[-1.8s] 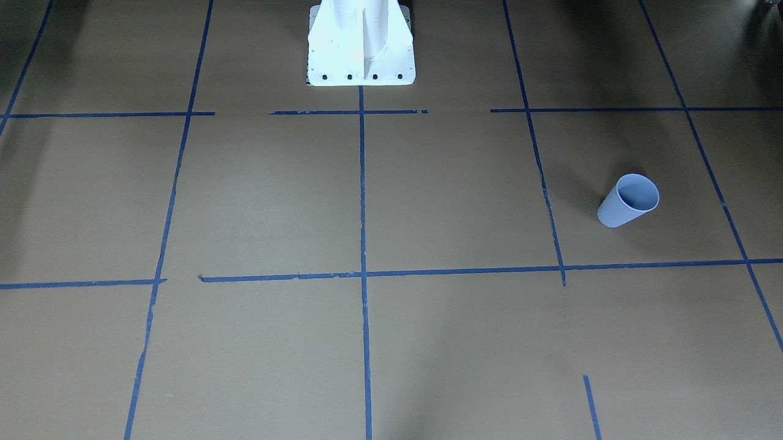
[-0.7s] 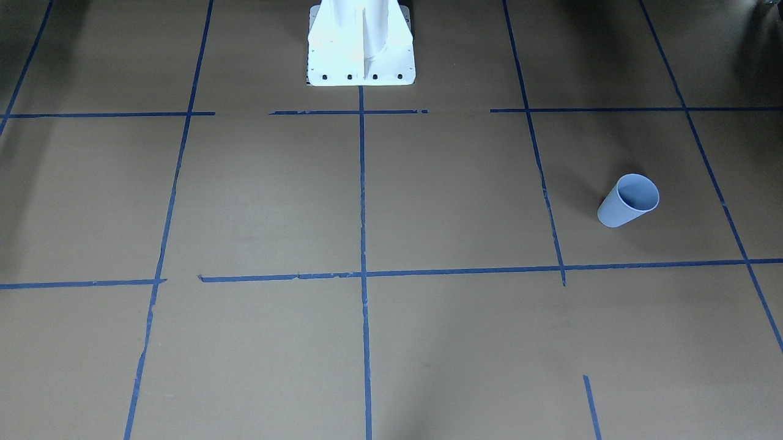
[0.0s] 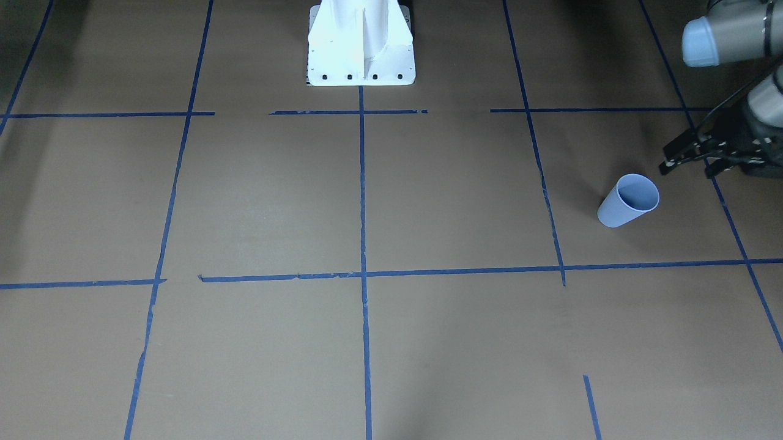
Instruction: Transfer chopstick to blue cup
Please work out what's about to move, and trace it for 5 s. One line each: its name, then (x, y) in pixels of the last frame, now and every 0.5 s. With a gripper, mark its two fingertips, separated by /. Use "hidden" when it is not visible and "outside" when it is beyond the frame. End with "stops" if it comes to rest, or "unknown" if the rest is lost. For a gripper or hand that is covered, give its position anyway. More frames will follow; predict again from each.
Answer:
blue cup: (628, 200) (628, 200) (627, 200) (608, 199) (588, 197) (551, 196) (451, 196) (375, 197) stops
robot's left gripper: (706, 175)/(663, 171) (683, 189)/(642, 187) (669, 197)/(629, 196) (653, 199)/(634, 198) (636, 197)/(634, 196) (563, 190)/(560, 190) (424, 176)/(422, 176) (394, 192)/(392, 192) (399, 192)/(382, 192) (433, 200)/(387, 203) (505, 199)/(453, 202)

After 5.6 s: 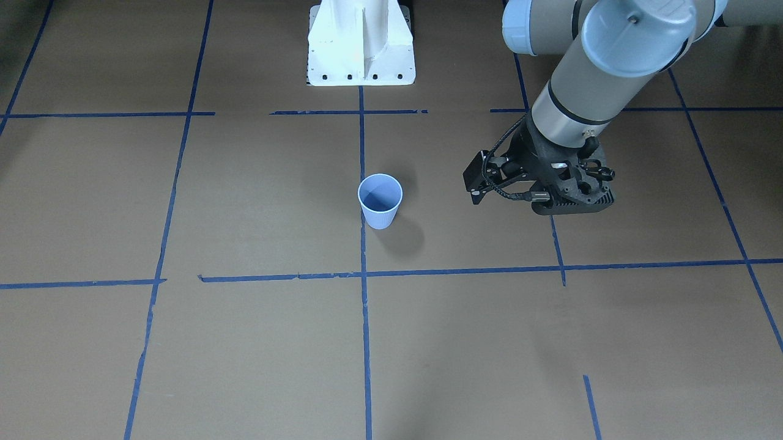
robot's left gripper: (528, 197)/(475, 200) (528, 196)/(474, 198) (527, 195)/(473, 197) (528, 195)/(474, 198) (530, 196)/(476, 198) (530, 196)/(476, 198) (528, 196)/(474, 198) (526, 195)/(473, 197) (526, 195)/(473, 197) (528, 195)/(475, 197) (551, 185)/(498, 186)

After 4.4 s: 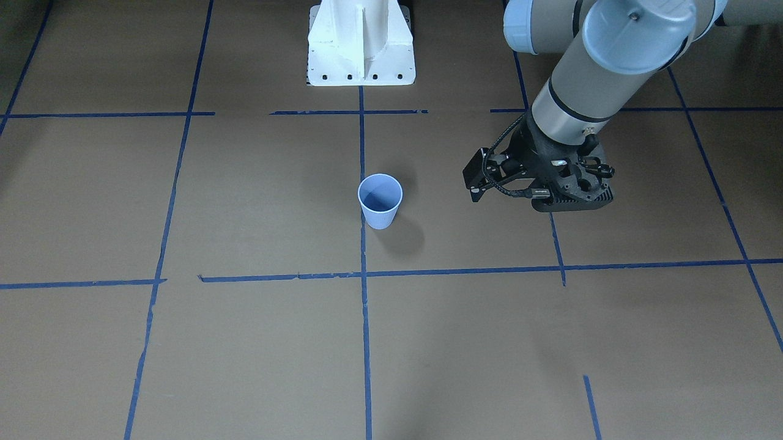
pink chopstick: hidden hidden hidden (30, 169) (149, 164) (235, 167) (321, 171) (369, 178) (381, 187) (385, 201) (384, 211)
robot's left gripper: (527, 195)/(474, 197) (538, 188)/(486, 190) (625, 191)/(570, 187) (740, 197)/(679, 188) outside/(739, 182) outside/(758, 179) outside/(770, 175) stops
robot's right gripper: outside outside outside outside (104, 174)/(96, 173) (264, 164)/(256, 164) (346, 170)/(339, 170) (379, 161)/(372, 162) (395, 165)/(389, 165) (416, 162)/(378, 165) (369, 149)/(304, 148)

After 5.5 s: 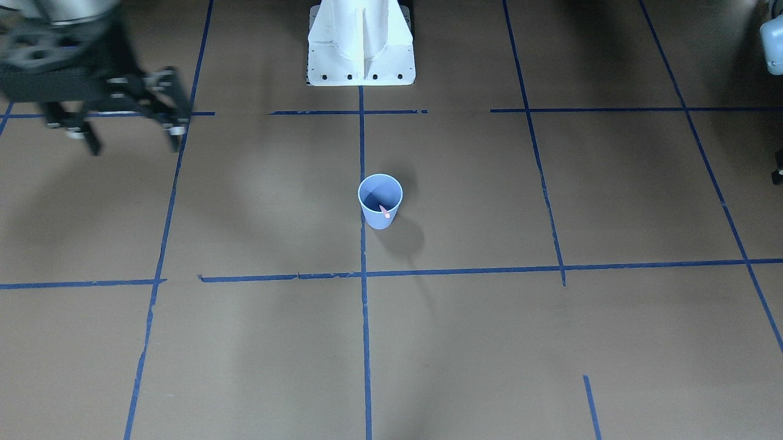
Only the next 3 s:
robot's left gripper: outside/(776, 181) outside outside outside outside outside outside
robot's right gripper: (177, 144)/(103, 148) (6, 163)/outside outside outside outside outside outside

